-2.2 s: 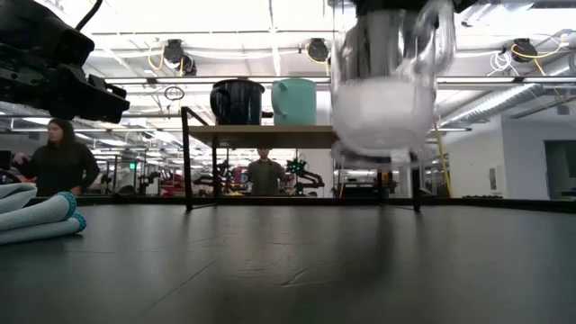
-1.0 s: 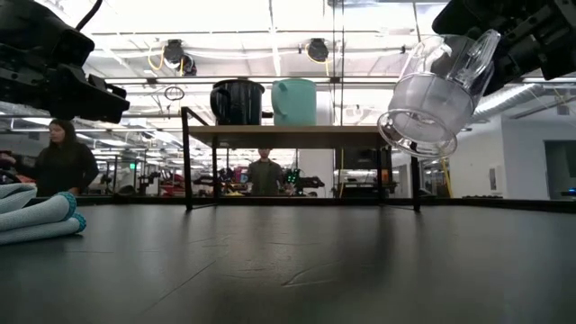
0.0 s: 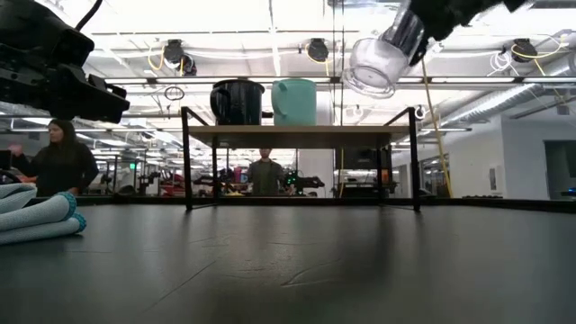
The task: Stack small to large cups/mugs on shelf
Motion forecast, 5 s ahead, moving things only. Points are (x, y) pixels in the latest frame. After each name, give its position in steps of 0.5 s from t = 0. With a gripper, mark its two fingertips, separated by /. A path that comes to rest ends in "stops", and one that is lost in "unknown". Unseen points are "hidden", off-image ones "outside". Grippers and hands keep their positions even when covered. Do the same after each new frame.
clear glass mug: (384, 54) (386, 51) (369, 80) (361, 79) (354, 84) (351, 93) (351, 102) stops
right gripper: (382, 41)/(398, 55) (382, 41)/(393, 47) (369, 73)/(376, 69) (360, 71)/(367, 67) (354, 76)/(361, 71) (350, 84)/(358, 80) (350, 93)/(357, 89) (348, 96)/(355, 91) (347, 99)/(355, 94) stops

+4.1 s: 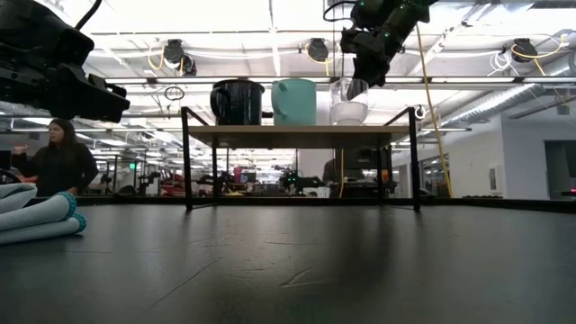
left gripper: (129, 106)/(126, 93) (129, 106)/(126, 93) (129, 106)/(126, 93) (129, 106)/(126, 93) (129, 106)/(126, 92) (131, 106)/(127, 91) (132, 106)/(127, 91) (132, 105)/(127, 91) (134, 96)/(128, 87) (138, 85)/(134, 82) (144, 73)/(140, 71)
right gripper: (347, 100)/(355, 95) (347, 101)/(354, 95) (347, 102)/(354, 95) (347, 103)/(354, 95) (356, 73)/(363, 69) (394, 41)/(402, 39) (412, 47)/(433, 56) (409, 74)/(446, 103) (411, 91)/(443, 118) (414, 93)/(442, 118) (419, 68)/(442, 105)

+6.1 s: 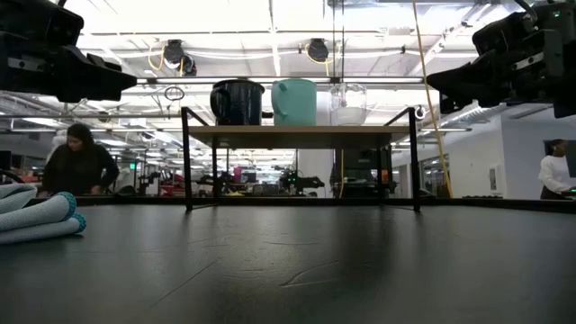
left gripper: (137, 82)/(132, 78) (123, 97)/(132, 77) (118, 107)/(131, 76) stops

